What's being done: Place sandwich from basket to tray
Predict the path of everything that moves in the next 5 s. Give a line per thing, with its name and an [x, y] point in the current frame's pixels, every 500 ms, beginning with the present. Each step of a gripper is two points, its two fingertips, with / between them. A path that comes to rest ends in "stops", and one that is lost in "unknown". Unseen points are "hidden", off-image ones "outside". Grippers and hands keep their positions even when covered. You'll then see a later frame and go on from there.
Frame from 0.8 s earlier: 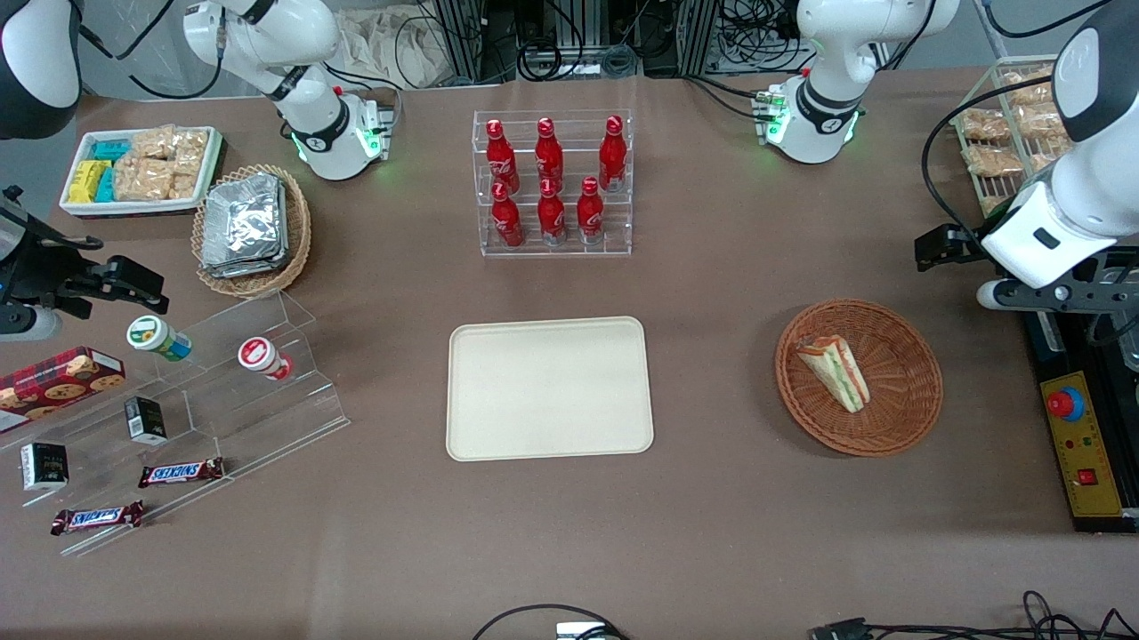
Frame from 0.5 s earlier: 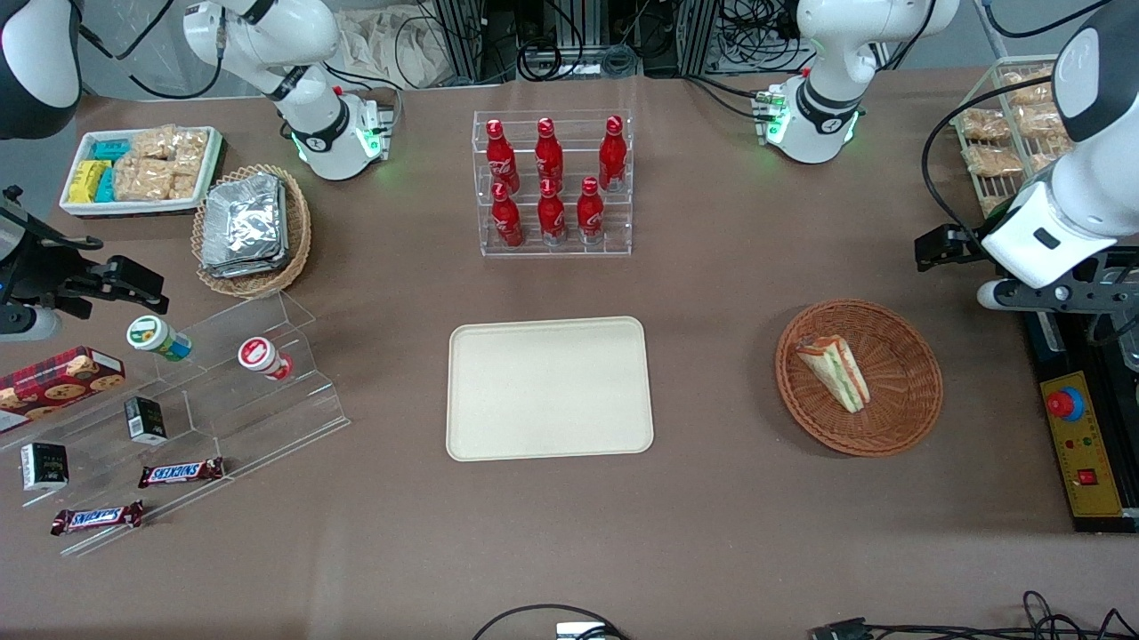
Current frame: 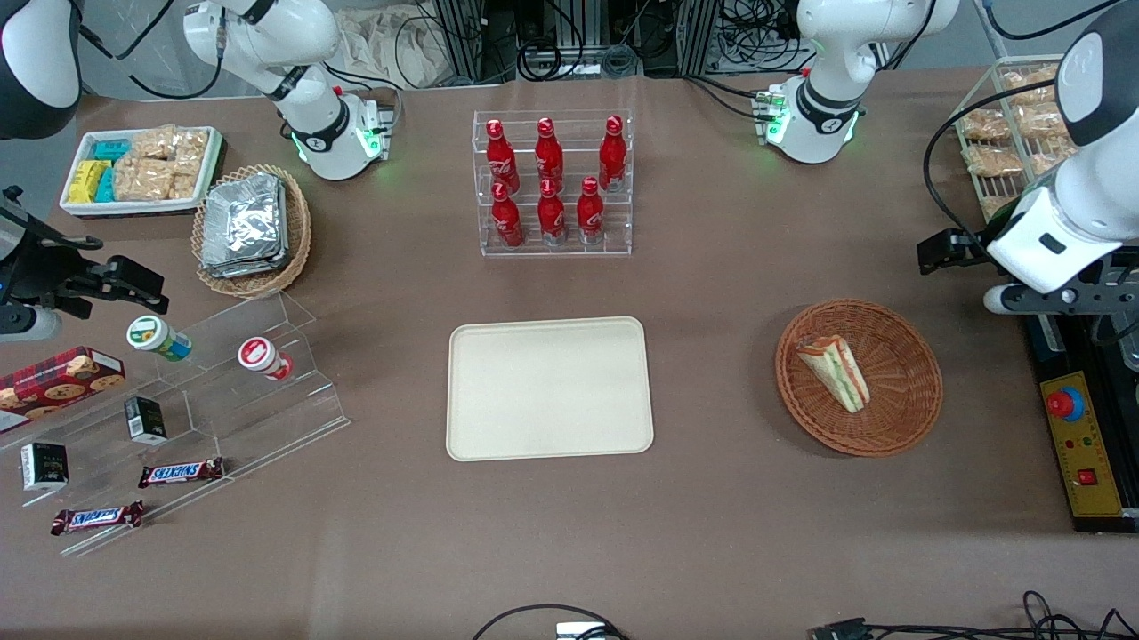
wrapped triangular sandwich: [835, 372] [835, 372] [835, 372] [835, 372] [835, 372] [829, 372] [839, 354] [777, 361] [708, 371] [638, 381] [624, 385]
gripper: [925, 269]/[996, 268] [897, 307]/[953, 285] [870, 352]/[918, 325] [843, 373]/[884, 346] [821, 386]/[858, 358] [813, 374]/[832, 361] [825, 352]/[840, 346] [771, 344]/[783, 345] [656, 366]/[667, 367] [619, 376]/[629, 377] [615, 375]/[629, 377]

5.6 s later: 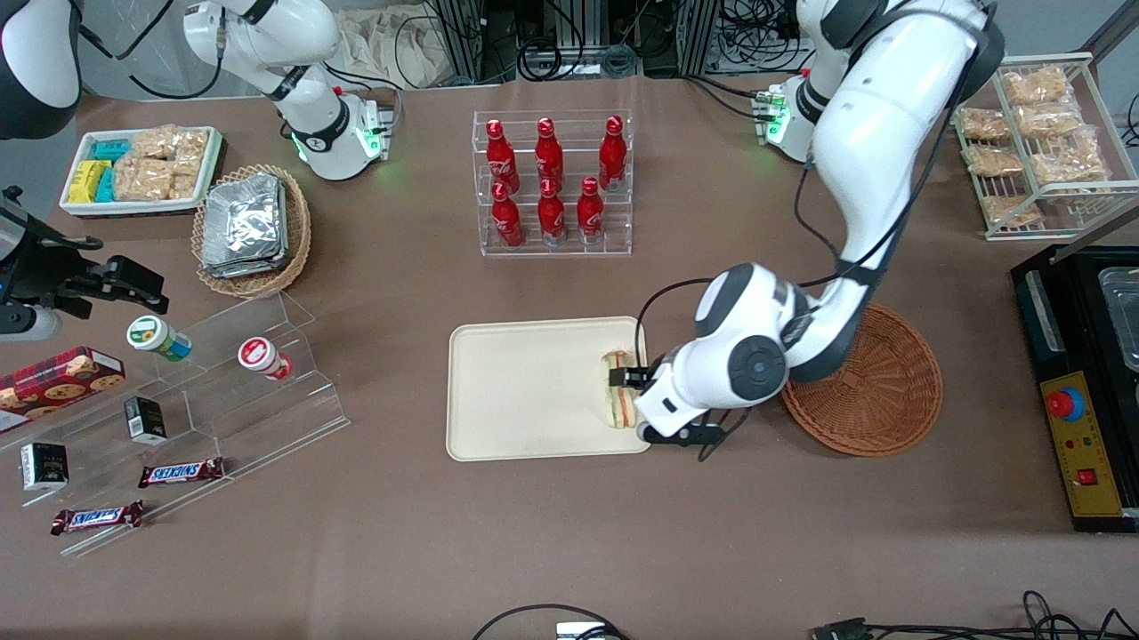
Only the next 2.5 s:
gripper: [621, 381]/[670, 382] [756, 353]/[815, 348] [895, 276]/[968, 278] [902, 263]/[972, 262] [893, 252]/[963, 250] [903, 263]/[974, 260]

